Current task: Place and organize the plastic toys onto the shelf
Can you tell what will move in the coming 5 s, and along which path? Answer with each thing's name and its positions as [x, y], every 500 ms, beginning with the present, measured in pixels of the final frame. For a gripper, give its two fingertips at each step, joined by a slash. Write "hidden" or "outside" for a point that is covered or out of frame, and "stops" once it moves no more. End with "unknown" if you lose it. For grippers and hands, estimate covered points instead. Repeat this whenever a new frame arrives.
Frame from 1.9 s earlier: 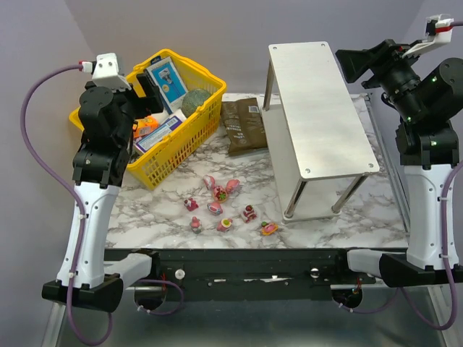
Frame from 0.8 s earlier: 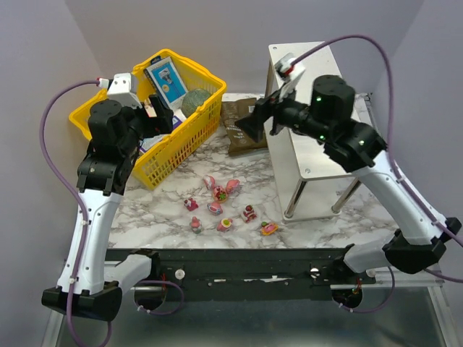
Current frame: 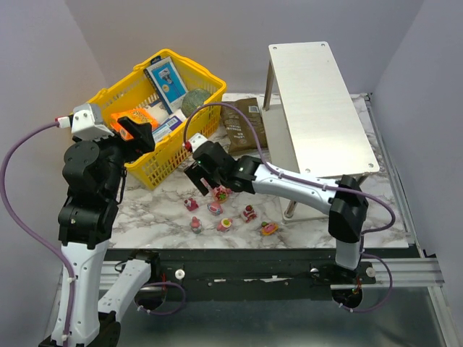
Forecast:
pink and white toy figure: [209, 182] hidden hidden hidden hidden hidden hidden hidden hidden [314, 131] [314, 131]
robot's left gripper: [120, 132]/[148, 122] [126, 135]/[153, 125] [130, 133]/[157, 125] [130, 134]/[157, 126] [128, 135]/[156, 127] [133, 135]/[161, 128] [142, 135]/[169, 129] [145, 136]/[172, 131] stops
robot's right gripper: [201, 183]/[219, 167] [202, 191]/[220, 176] [203, 183]/[216, 173] [206, 182]/[211, 179] [209, 165]/[217, 160] [268, 120]/[278, 117] [305, 120]/[316, 118] [320, 130]/[332, 127] [314, 130]/[326, 127] [304, 131]/[329, 125] [313, 134]/[336, 129]

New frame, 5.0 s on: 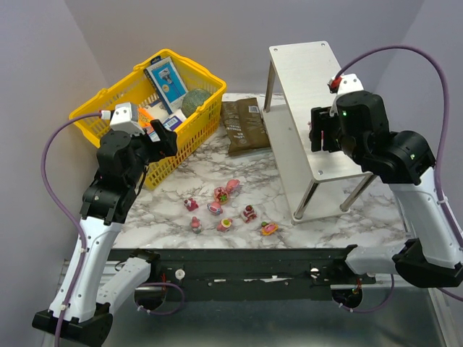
pink and white toy figure: [314, 131] hidden hidden hidden hidden hidden hidden hidden [292, 59] stops
robot's left gripper: [148, 137]/[175, 132] [149, 137]/[176, 133] [153, 137]/[179, 133] [156, 132]/[182, 128] [160, 130]/[186, 127] [161, 130]/[186, 128] [161, 132]/[186, 129] [159, 133]/[185, 130] [156, 136]/[182, 133] [151, 145]/[176, 140] [152, 146]/[177, 139]
robot's right gripper: [313, 134]/[336, 130] [310, 126]/[323, 124] [305, 93]/[317, 91] [294, 67]/[305, 65] [286, 61]/[297, 58] [286, 59]/[296, 56] [280, 61]/[304, 54] [282, 56]/[311, 50] [298, 78]/[329, 75] [256, 141]/[277, 122] [222, 208]/[234, 183]

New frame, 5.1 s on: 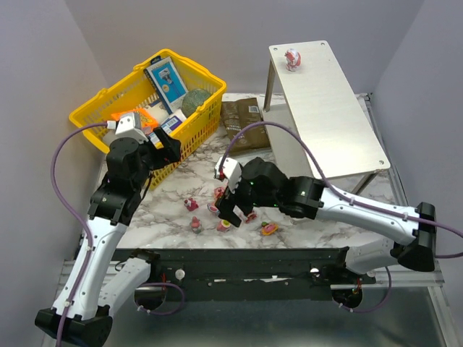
robot's left gripper: [154, 148]/[178, 141] [159, 159]/[182, 153] [160, 161]/[183, 156] [160, 164]/[183, 158] [160, 166]/[183, 160] [160, 166]/[183, 161] [162, 162]/[186, 157] [167, 164]/[189, 159] [171, 162]/[193, 158] stops
robot's right gripper: [220, 215]/[232, 190] [218, 228]/[227, 204] [226, 234]/[230, 214] [223, 230]/[226, 218] [225, 231]/[230, 221] [219, 187]/[228, 177] [262, 143]/[276, 136] [306, 125]/[322, 122] [302, 128]/[318, 126] [302, 130]/[318, 127] [297, 133]/[327, 128]

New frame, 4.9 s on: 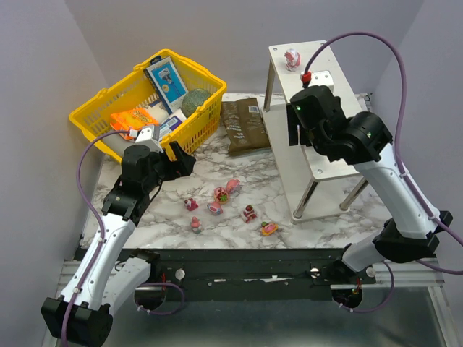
pink toy with yellow flower hat: hidden hidden [305, 124] hidden [305, 124] [305, 123] [304, 114] hidden hidden hidden [300, 84]
robot's right gripper: [297, 131]/[325, 127] [303, 135]/[333, 125] [296, 122]/[323, 109] [298, 119]/[317, 109] [296, 122]/[312, 114] [297, 125]/[308, 119] [296, 108]/[308, 105] [297, 90]/[310, 89] [296, 84]/[309, 83] [291, 82]/[304, 81] [289, 81]/[309, 80]

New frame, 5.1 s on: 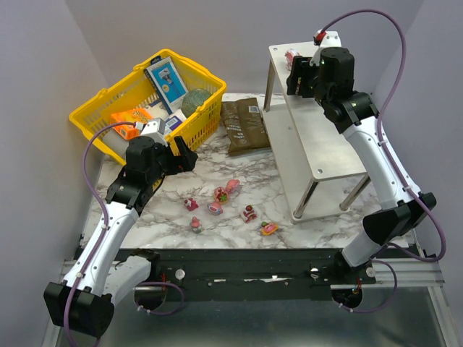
robot's left gripper: [174, 157]/[196, 155] [173, 157]/[195, 155] [170, 159]/[193, 156] [157, 163]/[181, 159] [155, 166]/[180, 161] [155, 166]/[180, 161] [155, 166]/[180, 161] [156, 166]/[180, 161] [158, 165]/[182, 160] stops
robot's right gripper: [288, 80]/[311, 80] [294, 69]/[324, 67] [236, 140]/[256, 116] [210, 208]/[221, 187] [211, 217]/[222, 202] [209, 215]/[219, 202] [210, 211]/[216, 205] [206, 171]/[215, 164] [285, 134]/[297, 131] [322, 117]/[336, 117] [308, 116]/[320, 114]

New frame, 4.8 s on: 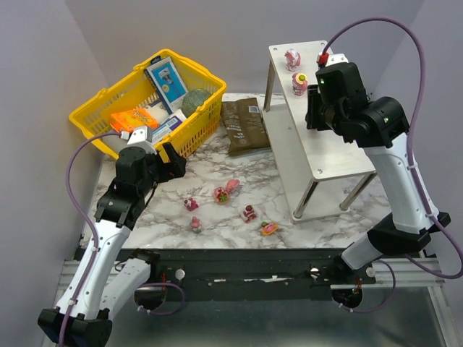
robot's left gripper: [161, 163]/[185, 159] [161, 164]/[185, 159] [161, 164]/[185, 159] [161, 164]/[185, 159] [161, 164]/[185, 159] [162, 164]/[185, 159] [161, 163]/[185, 159] [160, 163]/[184, 159] [159, 165]/[183, 161] [135, 177]/[161, 167] [128, 191]/[154, 180]
robot's right gripper: [311, 117]/[324, 116] [304, 113]/[317, 111] [305, 108]/[317, 107] [301, 109]/[319, 106] [297, 106]/[326, 102] [293, 108]/[319, 98] [230, 173]/[242, 148] [220, 198]/[232, 174] [204, 203]/[221, 184] [192, 212]/[214, 200] [188, 230]/[209, 222]

